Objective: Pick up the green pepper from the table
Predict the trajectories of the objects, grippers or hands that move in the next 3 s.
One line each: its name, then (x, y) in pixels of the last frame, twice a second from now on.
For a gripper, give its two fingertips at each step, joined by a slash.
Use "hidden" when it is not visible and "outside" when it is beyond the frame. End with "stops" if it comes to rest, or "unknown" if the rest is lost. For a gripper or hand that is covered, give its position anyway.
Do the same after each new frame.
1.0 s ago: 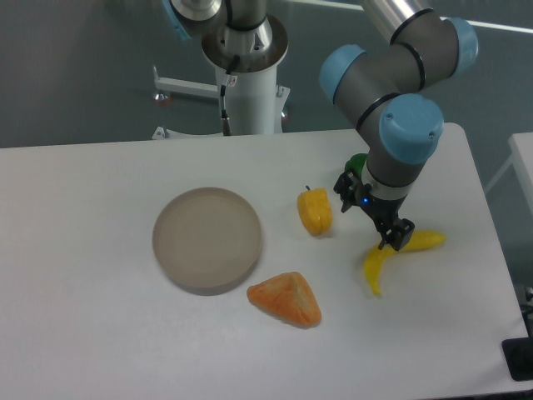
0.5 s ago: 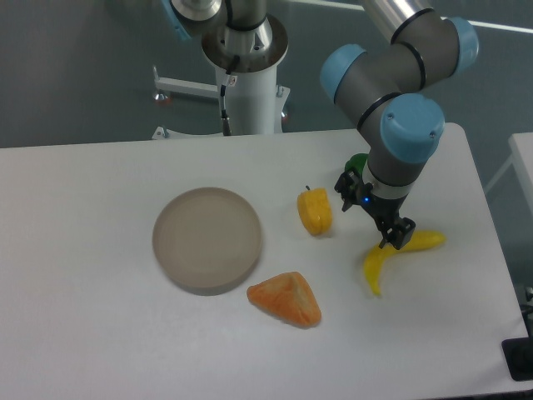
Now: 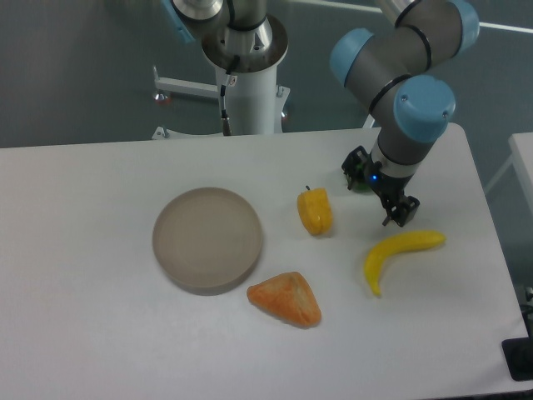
green pepper: (363, 172) (363, 172) (363, 172) (362, 170) (369, 168) (379, 181) (369, 219)
gripper: (391, 222)/(357, 191) (387, 199)/(369, 162) (373, 191)/(363, 154) (364, 186)/(357, 149) (368, 175)/(366, 164) (388, 177)/(384, 171) (375, 224)/(370, 218)

